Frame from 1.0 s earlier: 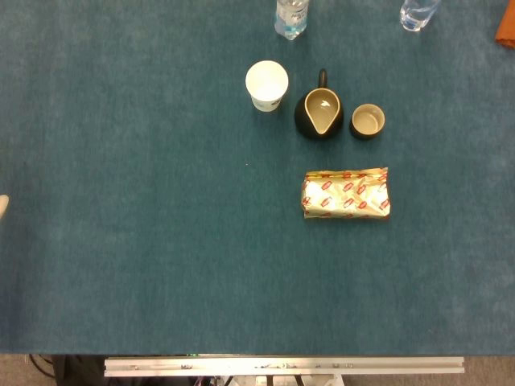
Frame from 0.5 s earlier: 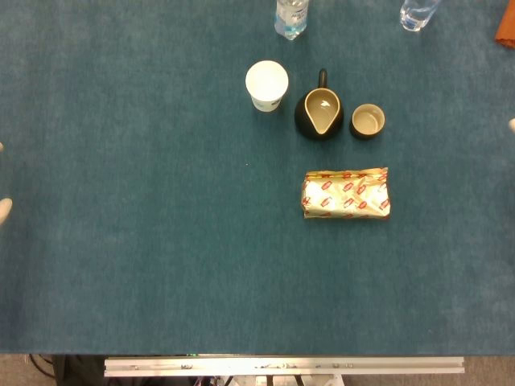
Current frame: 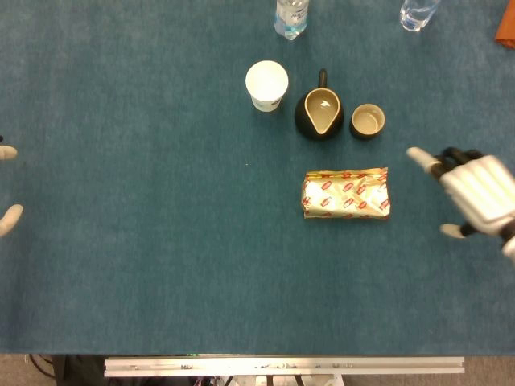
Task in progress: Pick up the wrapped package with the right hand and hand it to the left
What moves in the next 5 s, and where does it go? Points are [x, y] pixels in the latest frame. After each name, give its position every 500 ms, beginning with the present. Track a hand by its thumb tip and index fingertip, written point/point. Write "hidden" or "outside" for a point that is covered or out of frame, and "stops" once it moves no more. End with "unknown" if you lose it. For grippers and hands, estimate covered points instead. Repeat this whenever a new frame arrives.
gold foil wrapped package: [346, 194] [346, 194] [344, 194] [343, 192] [335, 183] [325, 168] [276, 165] [228, 165] [219, 161] [209, 158] [197, 155]
left robot hand: [19, 207]/[15, 153] [19, 209]/[16, 154] [16, 210]/[11, 154] [16, 210]/[13, 155] [23, 209]/[21, 154] [67, 202]/[72, 146] [130, 189]/[140, 131] [146, 169]/[148, 109] [135, 173]/[134, 110] [134, 177]/[129, 110] [143, 179]/[139, 113]
right robot hand: [442, 228]/[409, 150] [390, 219]/[354, 150] [372, 222]/[336, 154] [367, 215]/[335, 159] [355, 195]/[338, 170] [348, 179]/[327, 153] [302, 172]/[278, 146] [253, 175]/[231, 147] [243, 170]/[222, 143] [231, 167]/[212, 140] [220, 166]/[201, 137]

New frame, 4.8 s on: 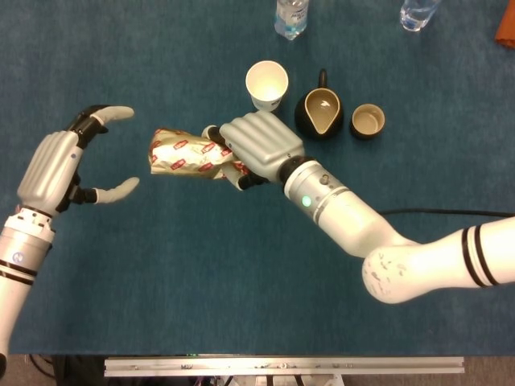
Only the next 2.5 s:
gold foil wrapped package: [201, 156] [191, 154] [192, 156] [188, 158] [177, 154] [156, 150]
left robot hand: [137, 180]/[132, 113] [152, 179]/[150, 114] [160, 176]/[160, 134] [159, 172]/[156, 140] [148, 166]/[141, 138] [127, 163]/[118, 137]
right robot hand: [224, 166]/[205, 138] [214, 165]/[196, 136] [213, 164]/[194, 136] [210, 166]/[192, 139] [211, 167]/[183, 124] [242, 163]/[204, 106]

